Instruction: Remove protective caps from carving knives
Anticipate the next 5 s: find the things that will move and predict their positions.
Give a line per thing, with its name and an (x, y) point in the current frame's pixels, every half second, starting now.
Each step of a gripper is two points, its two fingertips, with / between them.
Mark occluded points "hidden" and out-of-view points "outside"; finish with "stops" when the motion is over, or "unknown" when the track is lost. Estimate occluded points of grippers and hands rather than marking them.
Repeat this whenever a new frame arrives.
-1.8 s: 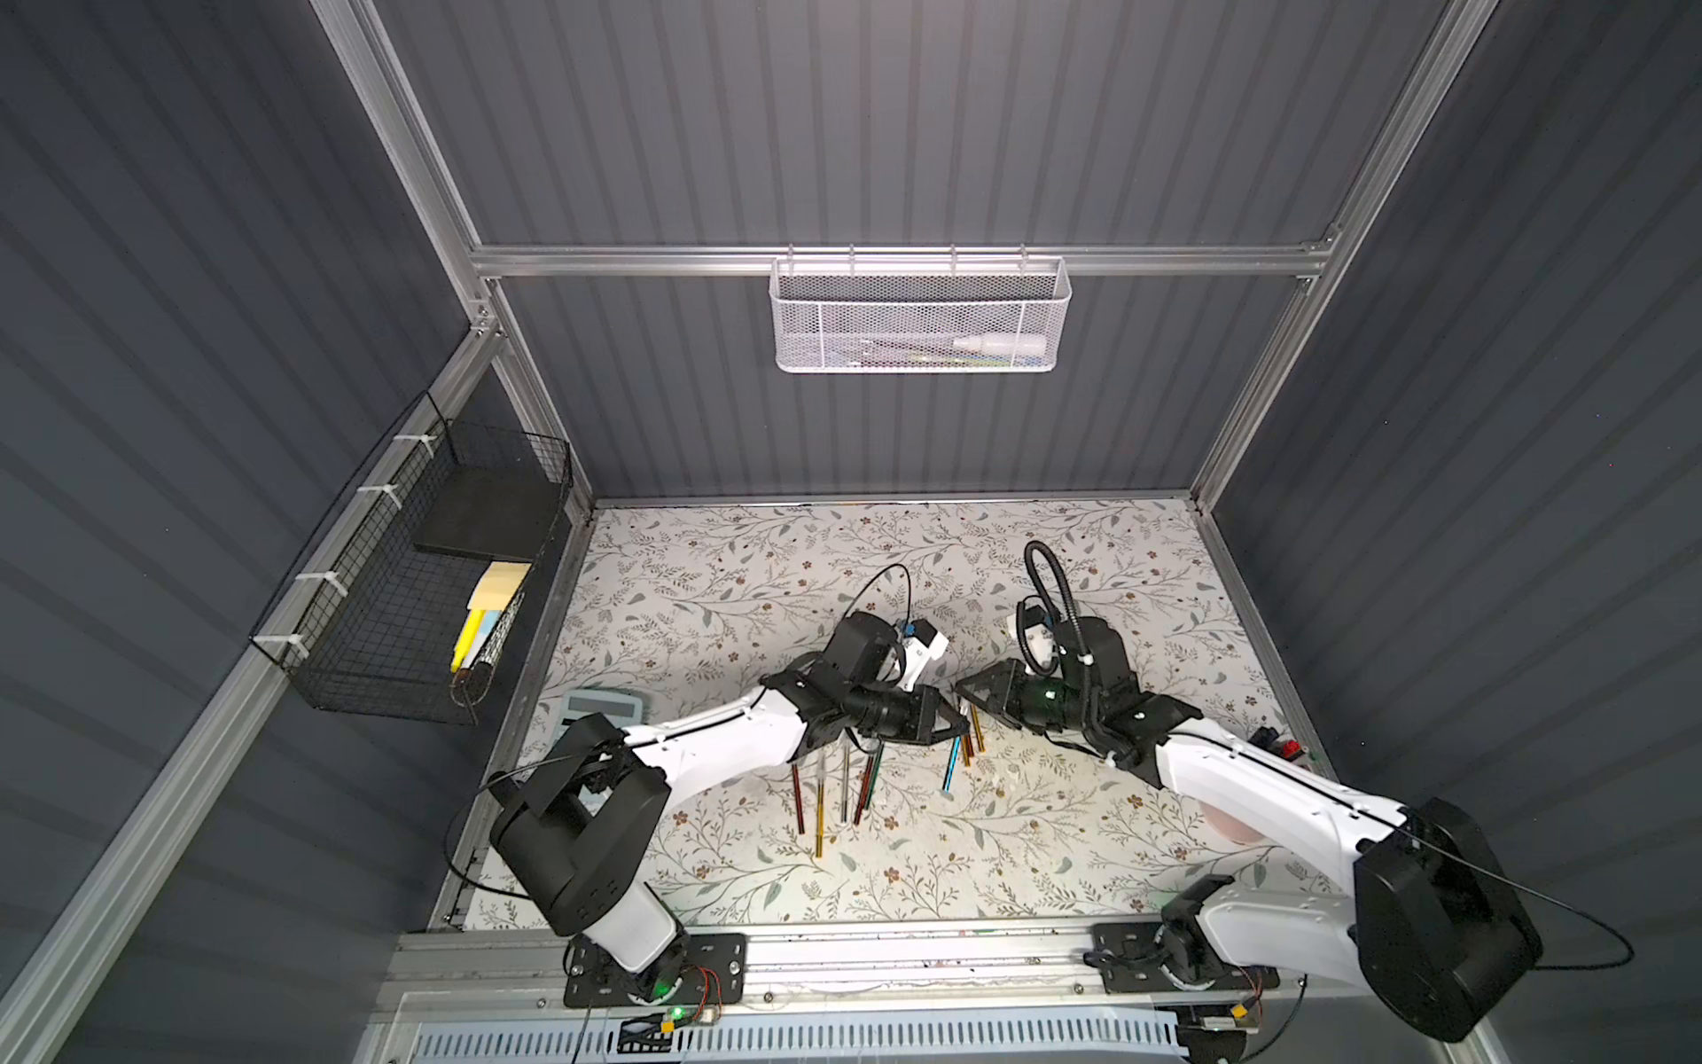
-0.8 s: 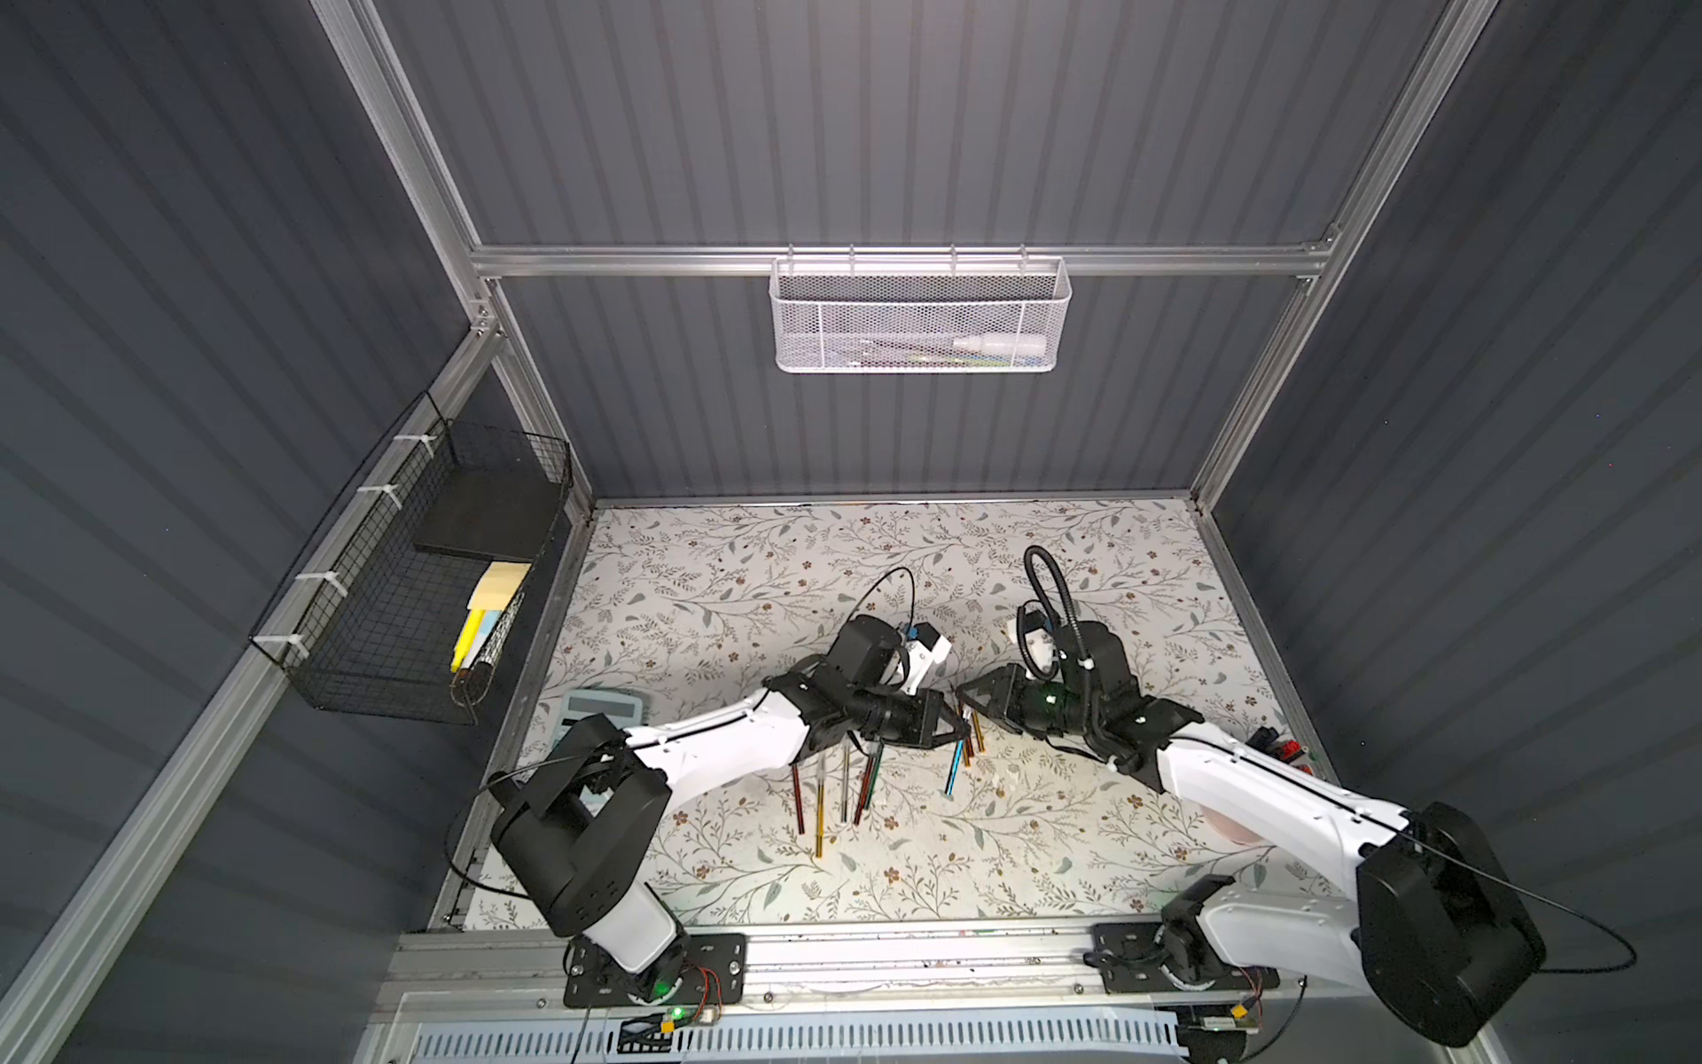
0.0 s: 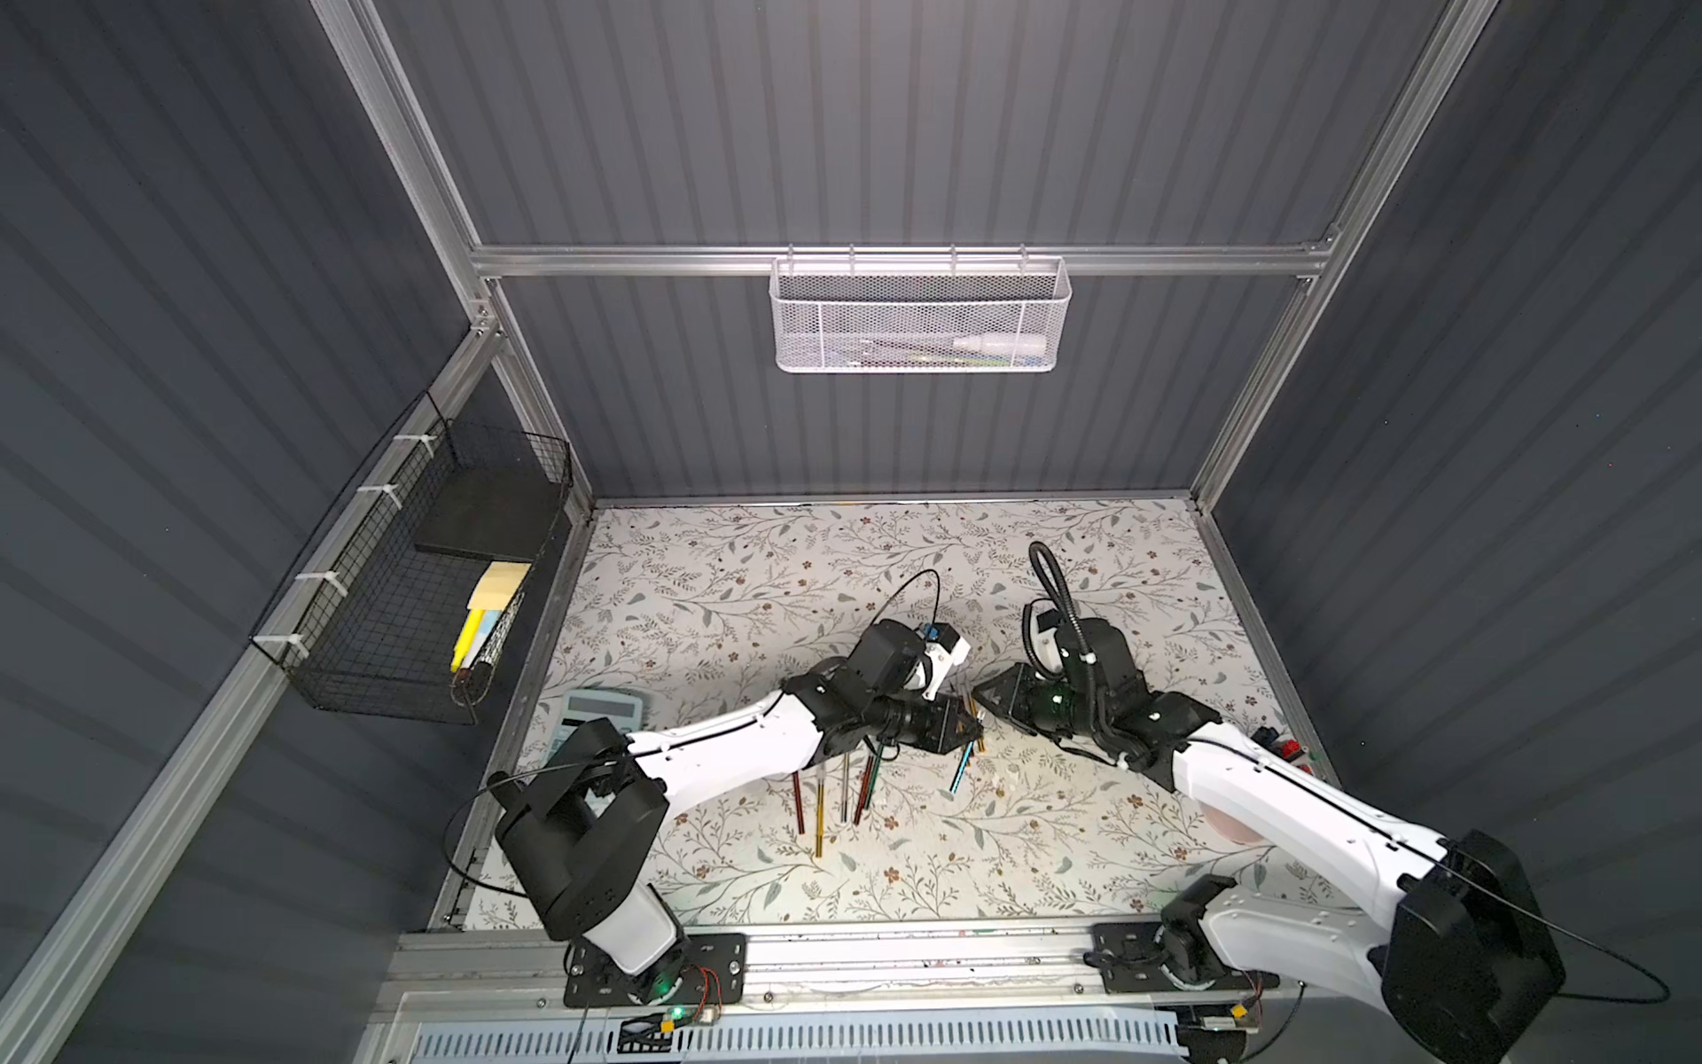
right gripper: (971, 692)/(976, 700) (978, 687)/(982, 695) (985, 683)/(988, 691) (990, 680)/(993, 688) (994, 677)/(996, 685) (996, 676)/(999, 684) (999, 676)/(1002, 684) (1003, 677)/(1006, 685) (1006, 678)/(1009, 686) (1010, 678)/(1012, 686) (1033, 653)/(1035, 661)

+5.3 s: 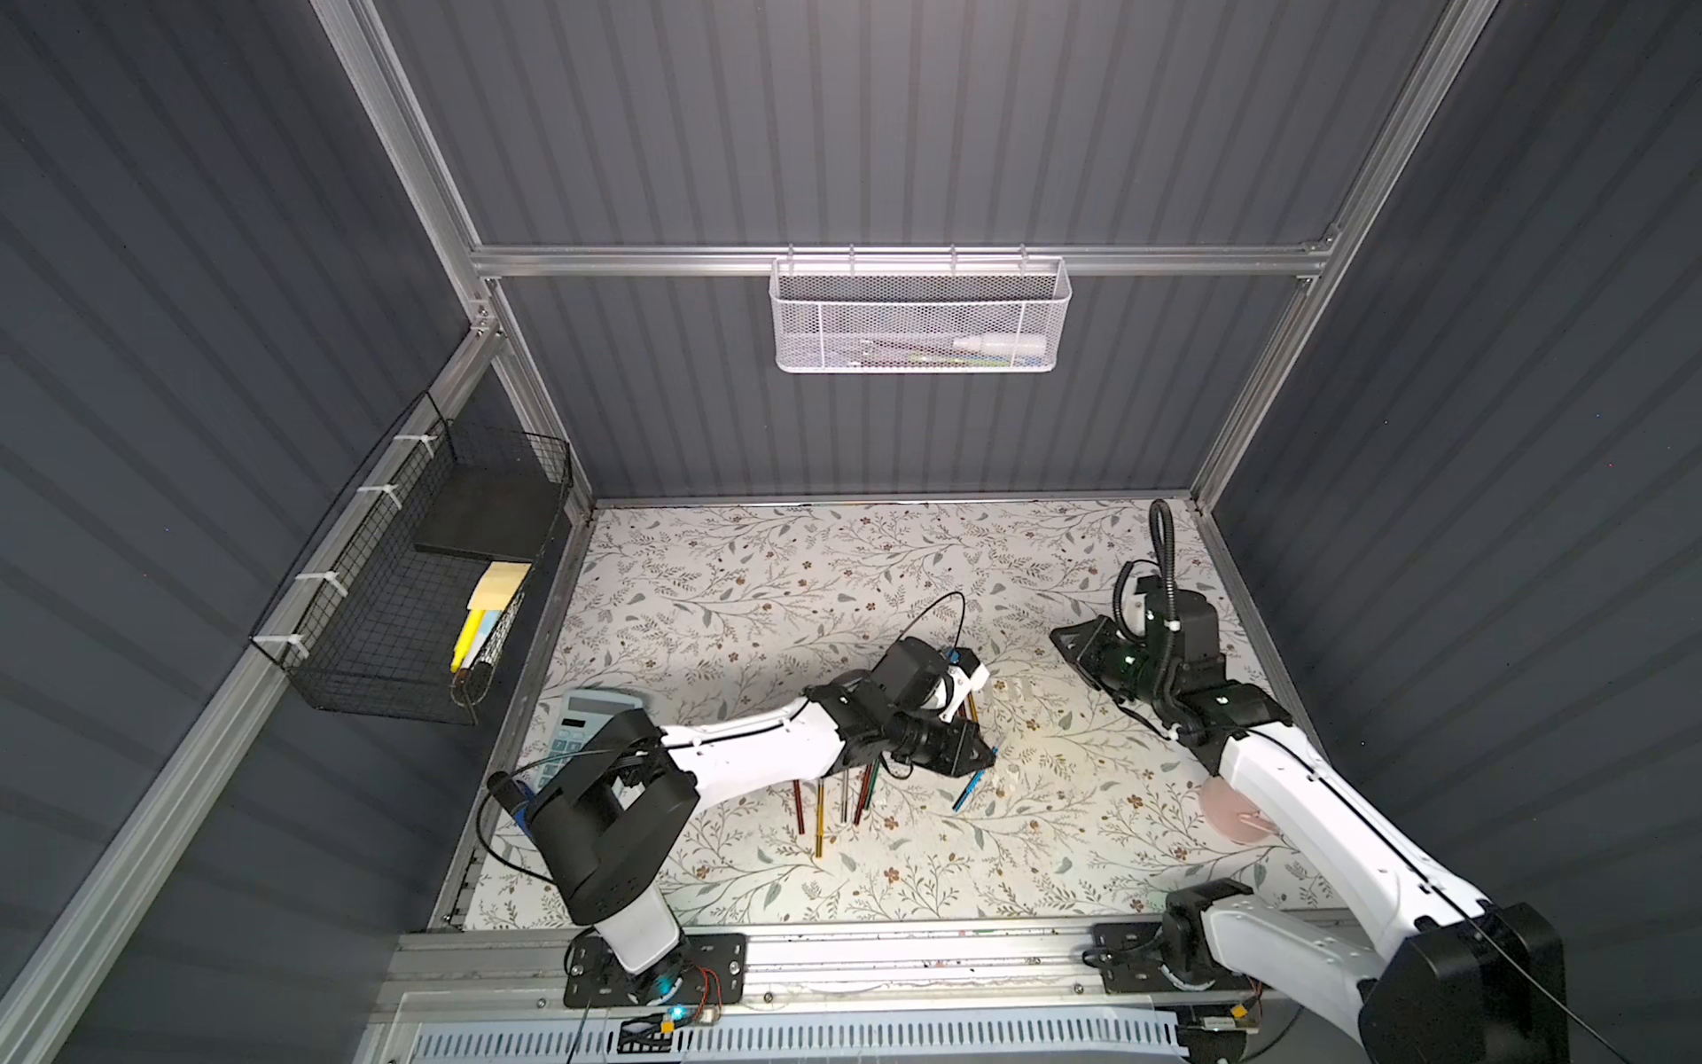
blue carving knife: (981, 771) (971, 774) (944, 750) (923, 742) stops
left gripper: (997, 753)/(992, 763) (987, 755)/(984, 766) (957, 729)/(955, 739) (933, 724)/(931, 734) stops
right gripper: (1050, 633)/(1053, 641) (1048, 620)/(1050, 628) (1048, 630)/(1050, 638) (1056, 668)/(1058, 676) (1045, 675)/(1048, 683) (1042, 681)/(1048, 689) (1041, 679)/(1049, 687) (1046, 668)/(1053, 678) (1044, 663)/(1050, 673) (1012, 678)/(1022, 689) (999, 685)/(1010, 696)

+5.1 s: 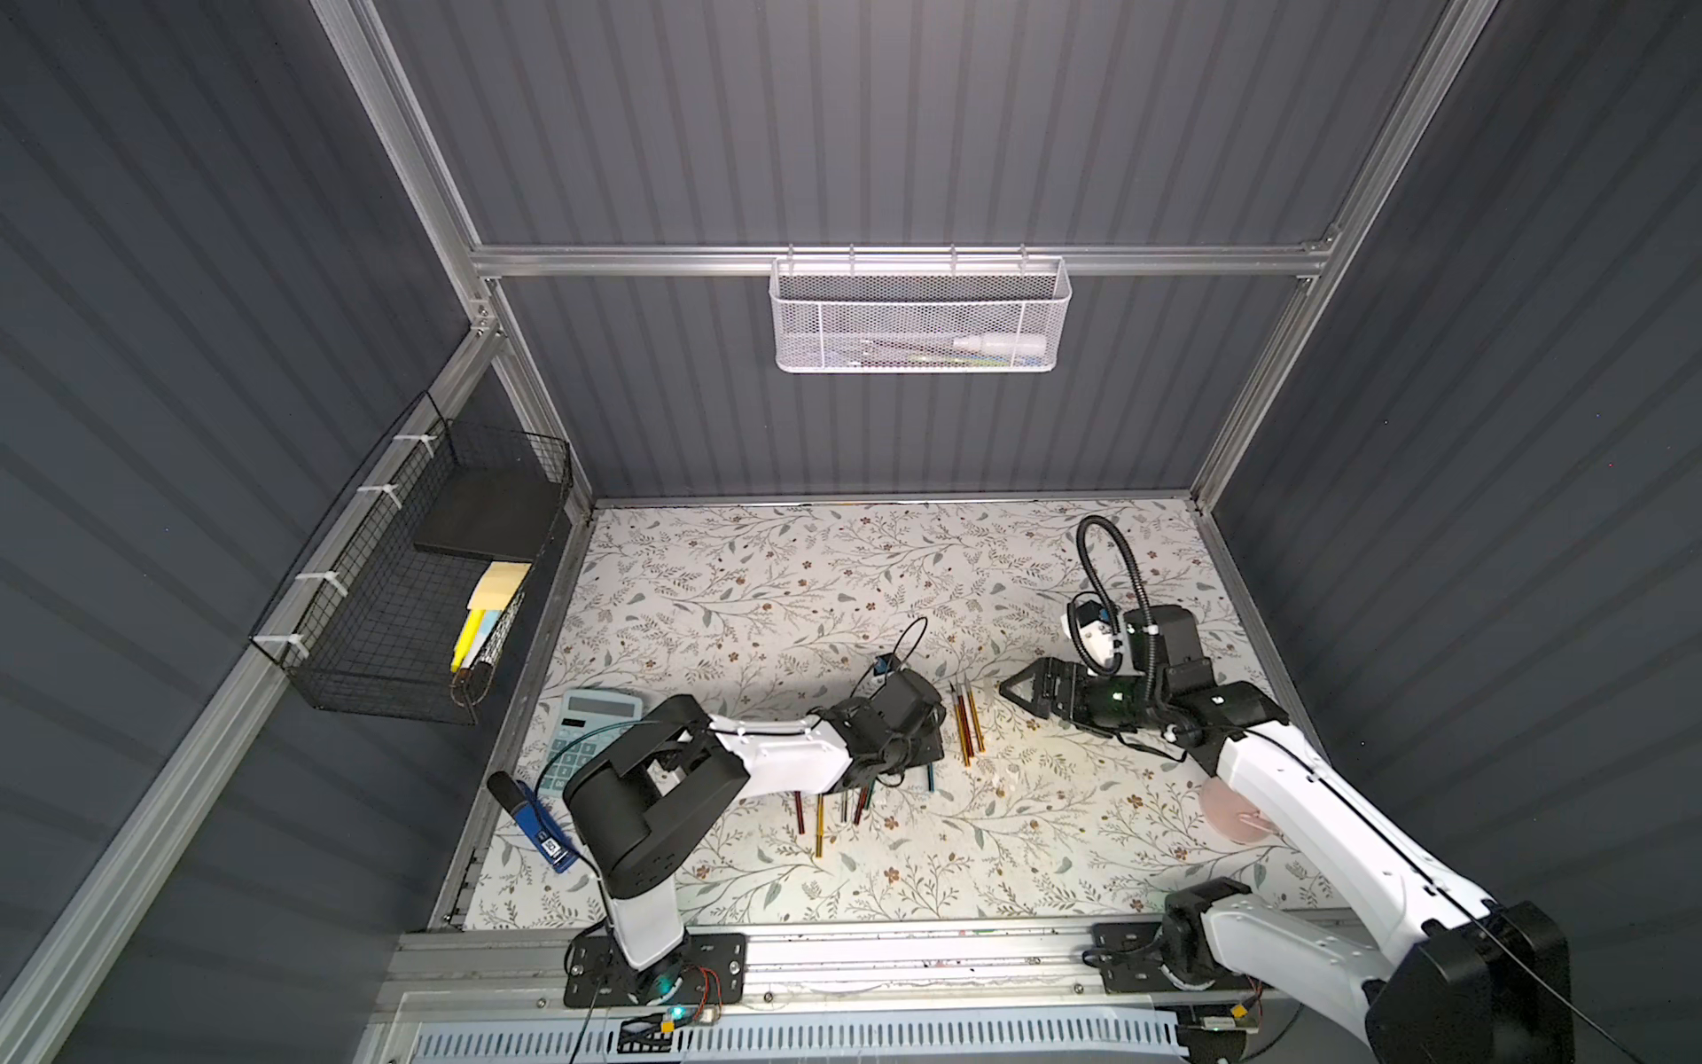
left gripper: (928, 729)/(920, 731) (944, 719)/(936, 721) (951, 714)/(943, 717) (951, 714)/(943, 716) (950, 715)/(940, 716) (950, 716)/(938, 716) (952, 718)/(937, 718) (938, 729)/(921, 729) (914, 748)/(895, 746) (891, 766)/(870, 763) (890, 768)/(870, 764)

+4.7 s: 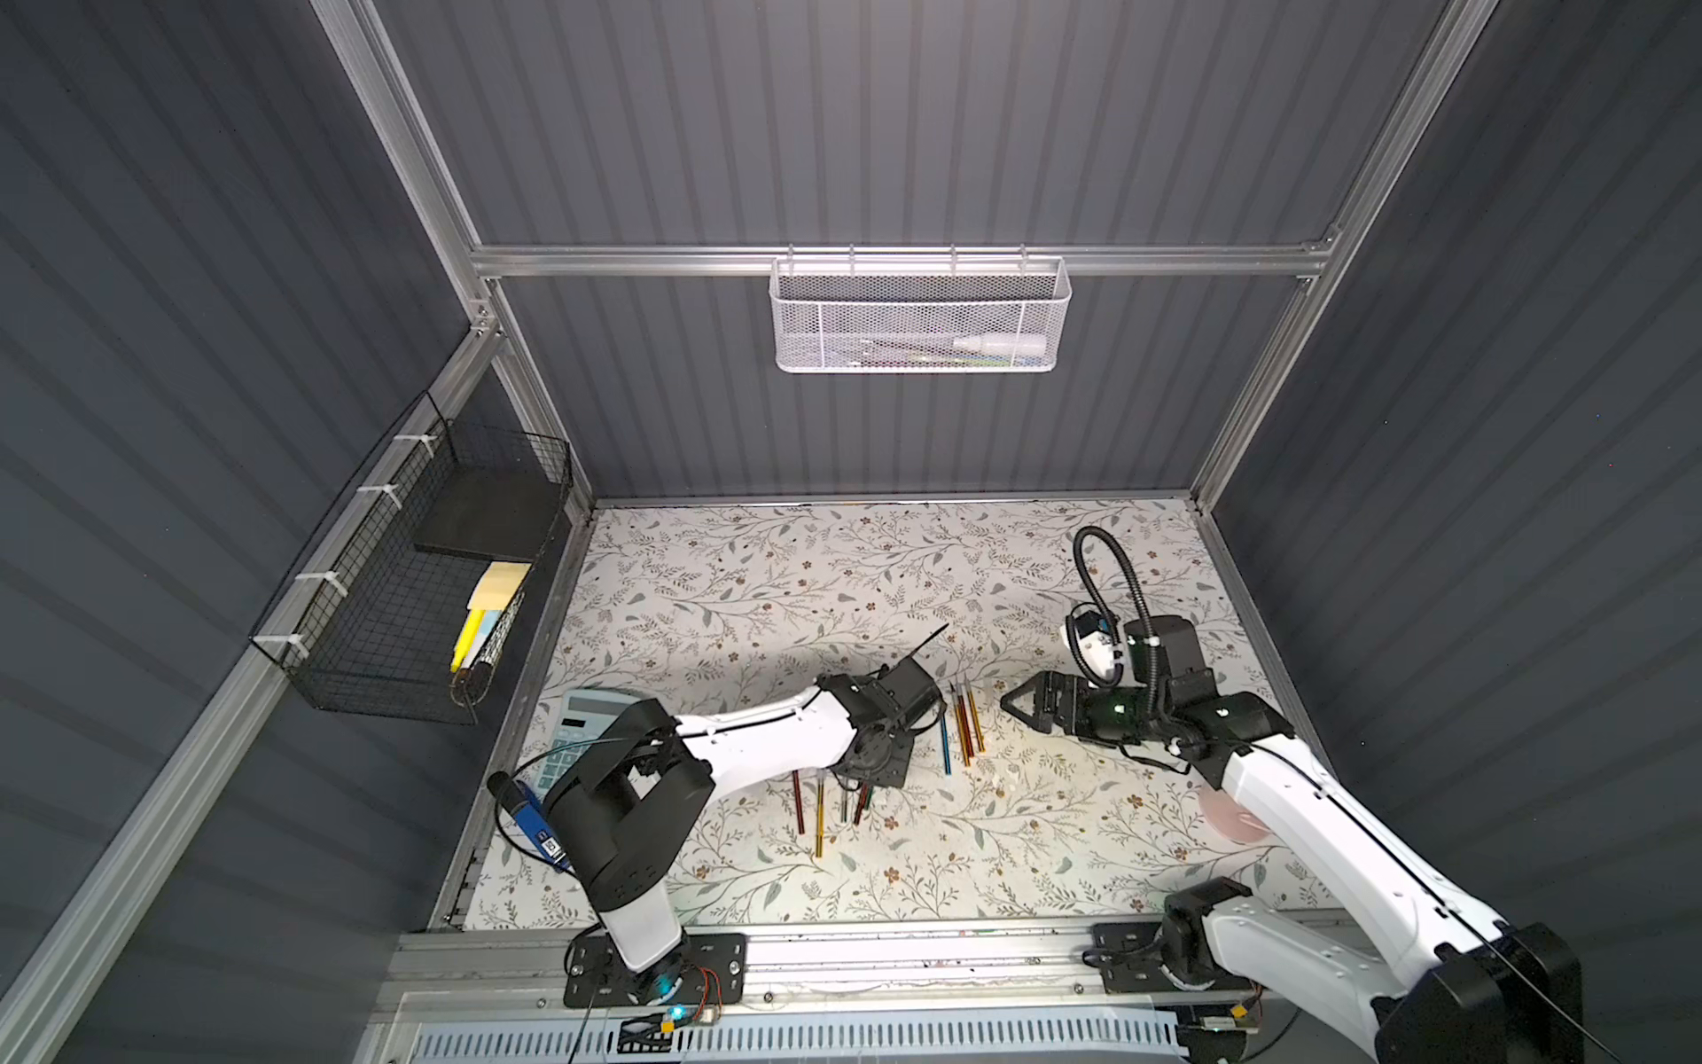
green carving knife: (875, 769) (875, 769) (875, 769) (875, 769) (882, 764) (913, 744) (939, 746) stops
left gripper: (891, 769)/(870, 766) (889, 767)/(870, 763) (886, 763)/(870, 758) (886, 758)/(875, 755) (892, 751)/(882, 749) (921, 722)/(917, 730) (947, 724)/(945, 735) stops
right gripper: (1000, 697)/(1011, 708) (1000, 697)/(1011, 708) (1000, 697)/(1011, 708) (1003, 697)/(1013, 708) (1005, 692)/(1015, 703) (982, 689)/(993, 700) (955, 691)/(963, 704) stops

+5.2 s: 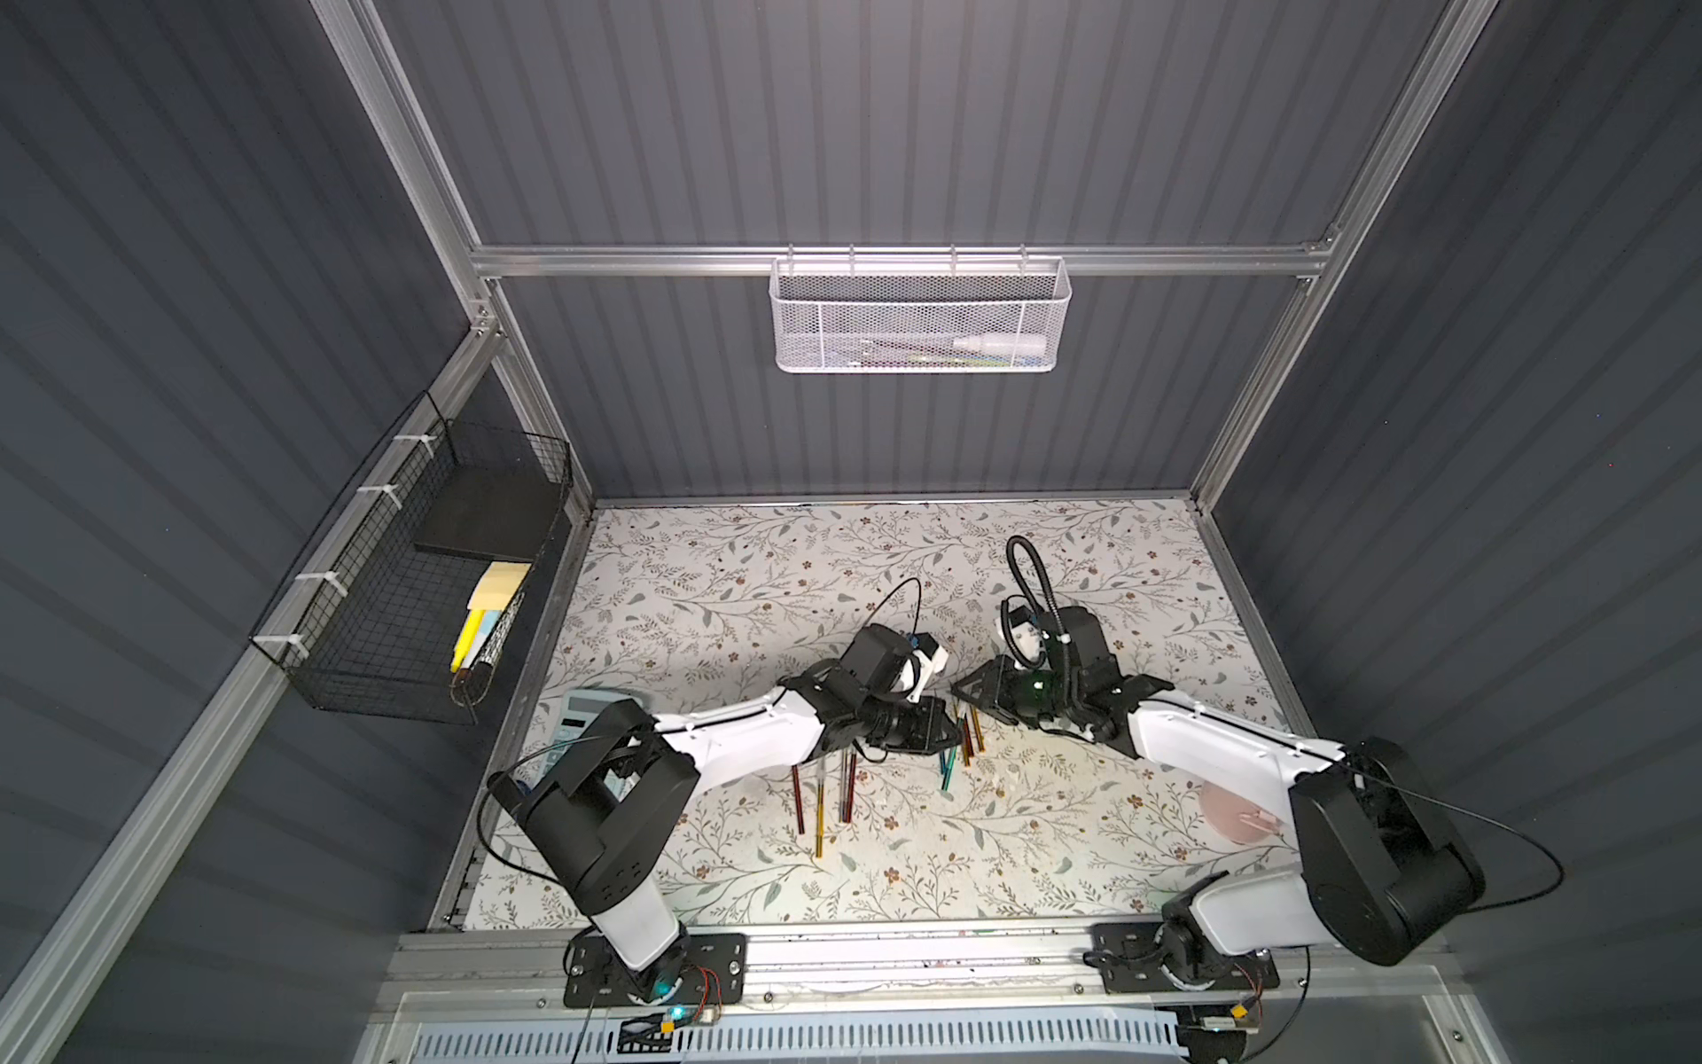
green carving knife: (949, 747) (954, 752) (957, 753) (962, 753) (966, 753) (977, 752) (991, 744) (969, 776) (954, 787) (947, 763) (932, 739)
left gripper: (960, 726)/(957, 737) (964, 728)/(962, 738) (969, 730)/(966, 741) (975, 732)/(973, 742) (982, 734)/(979, 744) (990, 734)/(988, 744) (1004, 728)/(1001, 739) (983, 757)/(980, 768) (967, 768)/(965, 779) (959, 744)/(956, 755) (941, 720)/(938, 731)
right gripper: (952, 686)/(957, 694) (959, 685)/(962, 693) (968, 688)/(970, 696) (976, 691)/(978, 699) (984, 693)/(987, 701) (993, 696)/(996, 704) (1010, 684)/(1013, 692) (1037, 653)/(1040, 661) (1043, 646)/(1045, 654) (1056, 667)/(1059, 675) (1072, 690)/(1075, 698)

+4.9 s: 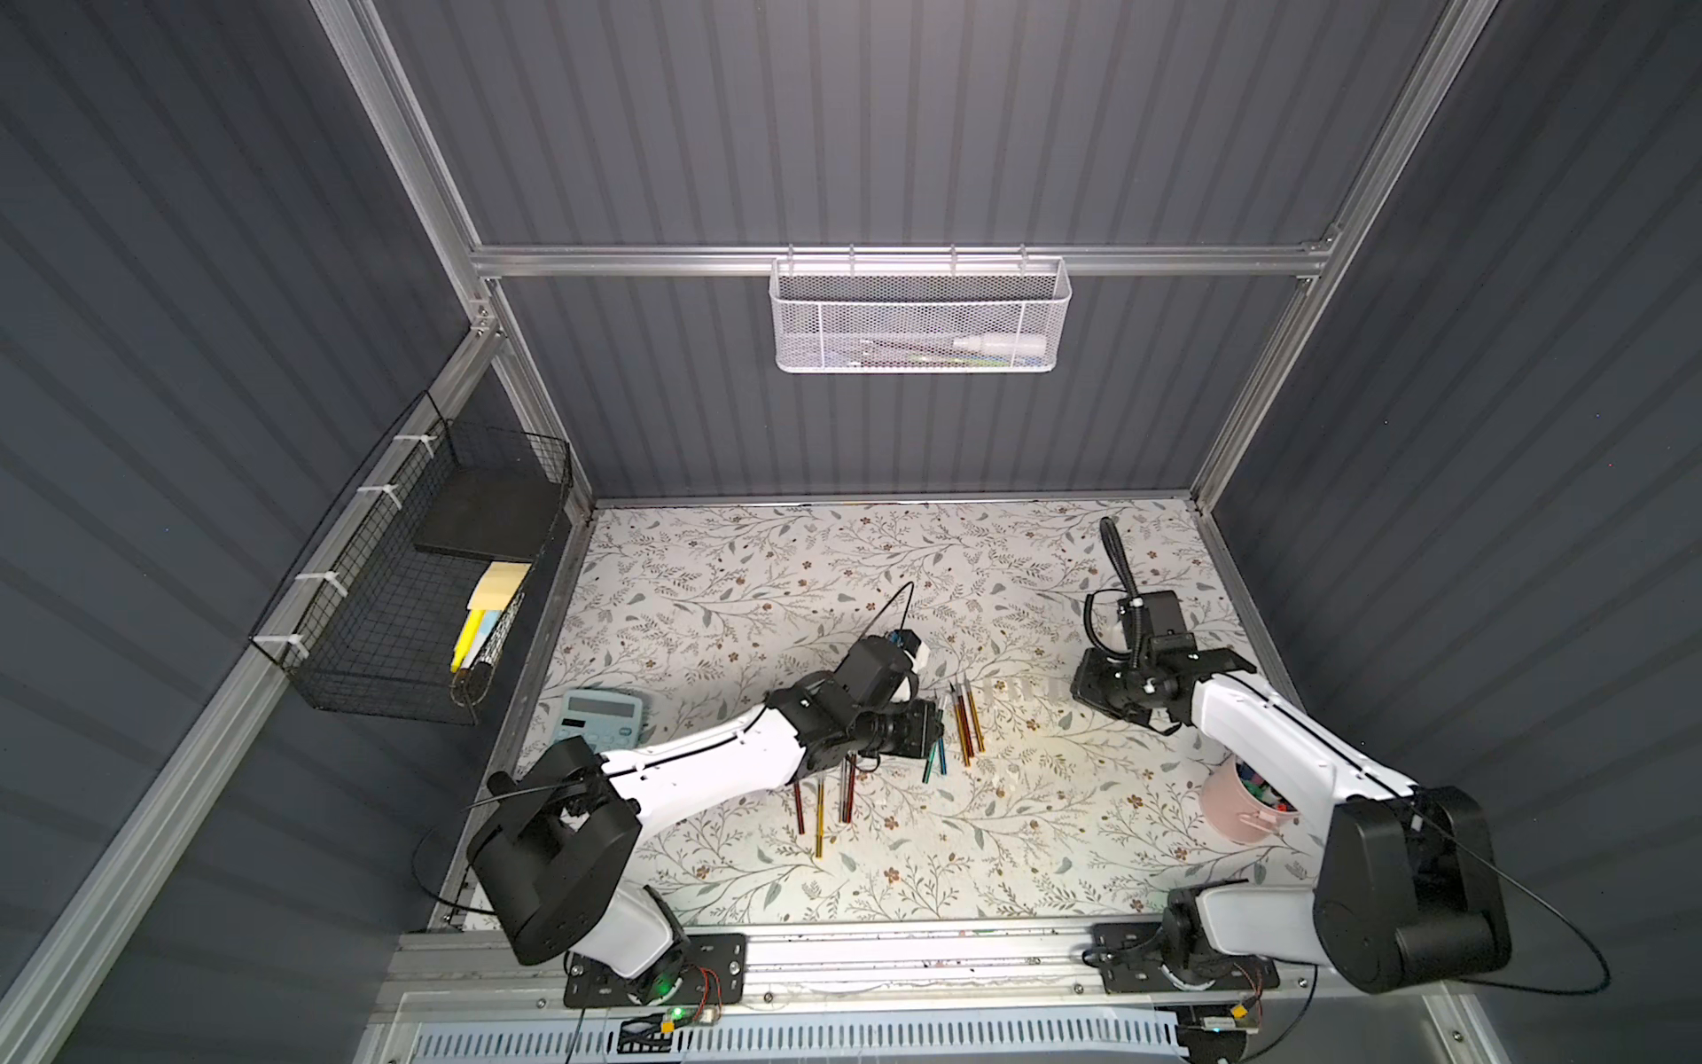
right gripper: (1072, 689)/(1074, 697) (1072, 692)/(1077, 700) (1066, 686)/(1072, 694) (1064, 684)/(1072, 694) (1064, 679)/(1072, 689) (1052, 676)/(1060, 686) (1019, 680)/(1030, 691) (981, 697)/(992, 708) stops

